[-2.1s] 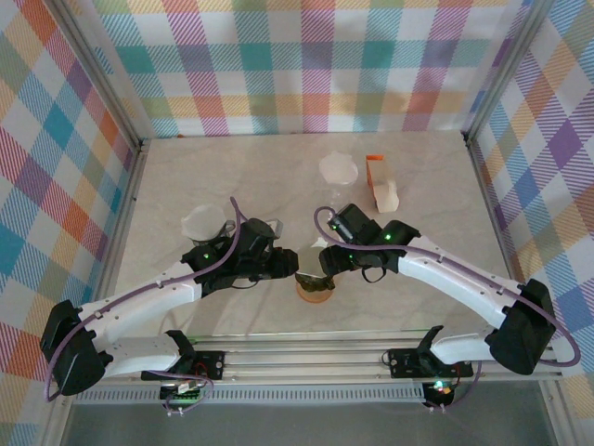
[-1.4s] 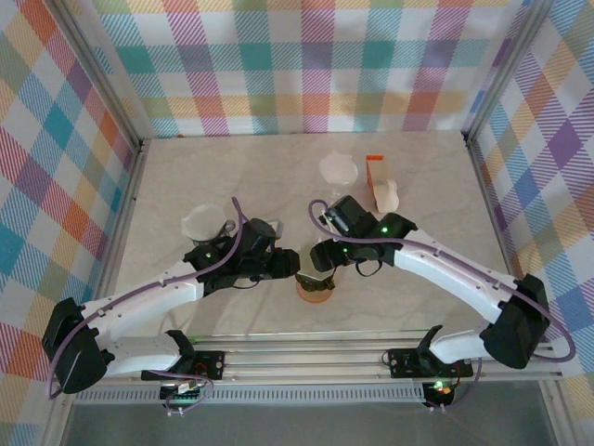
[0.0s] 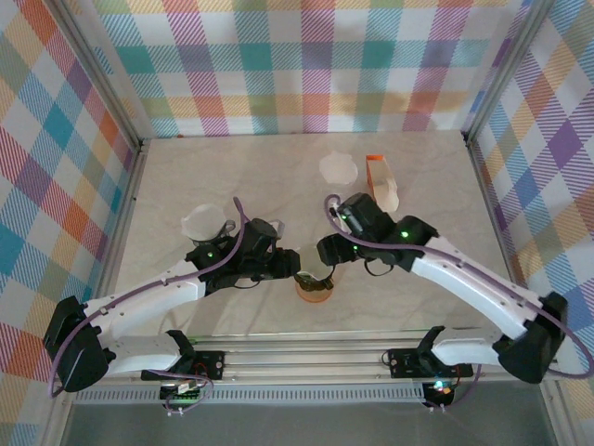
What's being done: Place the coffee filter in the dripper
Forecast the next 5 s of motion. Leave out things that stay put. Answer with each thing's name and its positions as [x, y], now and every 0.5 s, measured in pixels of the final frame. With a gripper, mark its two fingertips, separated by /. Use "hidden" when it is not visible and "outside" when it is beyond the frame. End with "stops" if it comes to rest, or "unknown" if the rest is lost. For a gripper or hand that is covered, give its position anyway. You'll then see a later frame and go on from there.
grey glass carafe with dripper and filter: [212, 238] [212, 238] [212, 238] [212, 238] [212, 238] [212, 238] [212, 238] [229, 238] [246, 239] [264, 240] [264, 240]
robot's left gripper: [287, 264]/[298, 263] [285, 264]/[300, 263] [276, 254]/[296, 252] [195, 221]/[214, 212] [150, 257]/[154, 246] [172, 257]/[172, 257] [192, 256]/[192, 256] [202, 252]/[202, 252] [223, 252]/[223, 252] [247, 250]/[248, 250] [229, 249]/[230, 247]
robot's right gripper: [324, 249]/[348, 240] [346, 274]/[368, 267] [353, 283]/[375, 277] [352, 286]/[374, 280] [350, 283]/[372, 277] [352, 283]/[373, 277] stops

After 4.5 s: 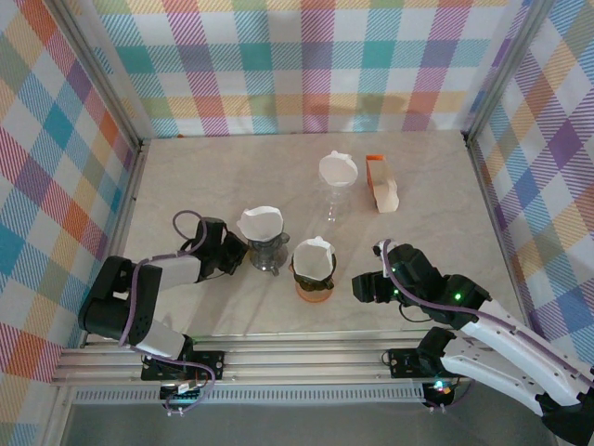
robot's left gripper: [248, 250]/[248, 250] [228, 249]/[229, 247] [177, 221]/[201, 200] [172, 232]/[204, 220] [178, 225]/[210, 219] stops
robot's right gripper: [355, 282]/[376, 277] [355, 281]/[378, 276] [359, 271]/[392, 266] [360, 271]/[393, 266] [363, 266]/[397, 262] [366, 252]/[402, 248] [385, 225]/[419, 227] [397, 208]/[431, 210] [395, 216]/[426, 217] stops

